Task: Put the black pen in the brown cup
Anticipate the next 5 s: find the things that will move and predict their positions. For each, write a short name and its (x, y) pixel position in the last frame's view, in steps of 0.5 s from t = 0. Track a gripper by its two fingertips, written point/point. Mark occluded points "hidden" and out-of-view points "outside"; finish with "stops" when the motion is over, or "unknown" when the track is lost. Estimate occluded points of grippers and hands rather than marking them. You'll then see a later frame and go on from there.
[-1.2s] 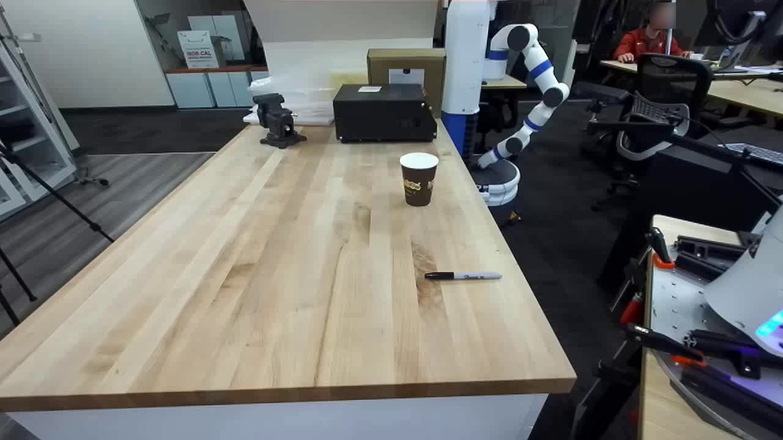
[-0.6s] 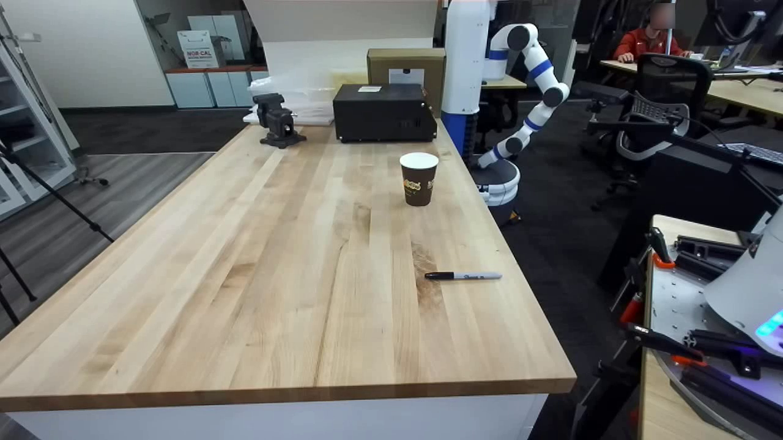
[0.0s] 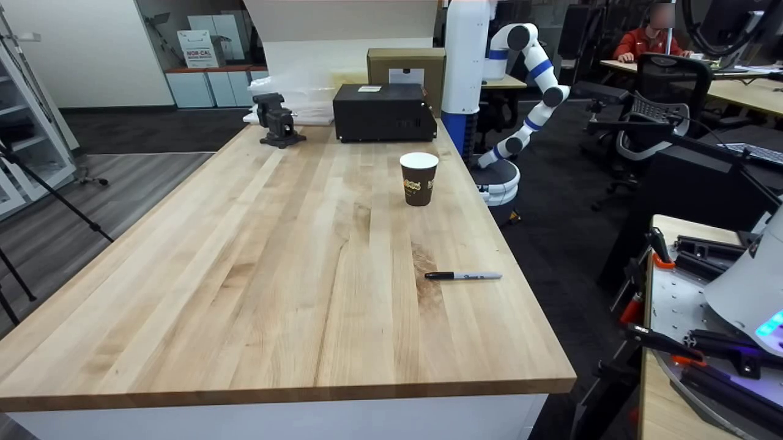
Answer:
black and grey marker pen: (462, 276) (462, 276) (462, 276) (462, 276) (462, 276) (462, 276) (462, 276) (464, 281) (468, 287) (471, 262) (457, 199)
gripper: (581, 71)/(566, 84) (536, 112)/(531, 127) (506, 168)/(510, 188) (500, 218)/(514, 241) (495, 246)/(515, 271) (478, 244)/(497, 270) (471, 253)/(490, 280) (476, 278)/(489, 298) (481, 291)/(485, 296) (487, 261)/(490, 265) (470, 194)/(472, 197)

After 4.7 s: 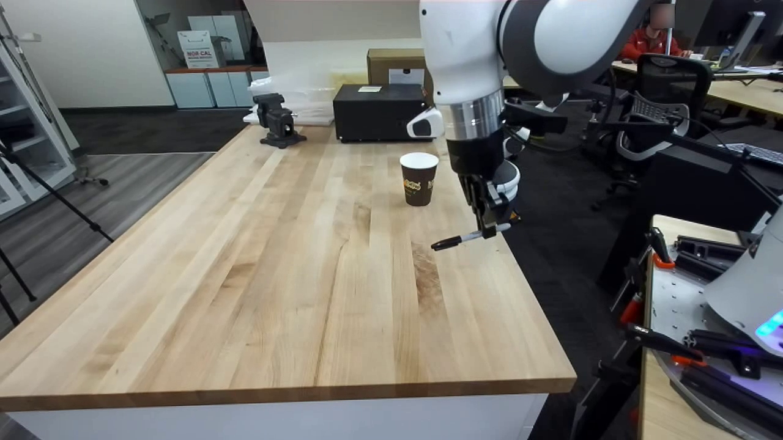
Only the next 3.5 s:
black and grey marker pen: (471, 236) (447, 169) (450, 137) (448, 144) (446, 151) (442, 158) (431, 166) (421, 173)
gripper: (484, 231)/(487, 235) (459, 166)/(460, 169) (462, 136)/(462, 139) (466, 146)/(466, 149) (460, 156)/(459, 159) (455, 154)/(454, 157) (443, 148)/(441, 152) (419, 126)/(409, 139)

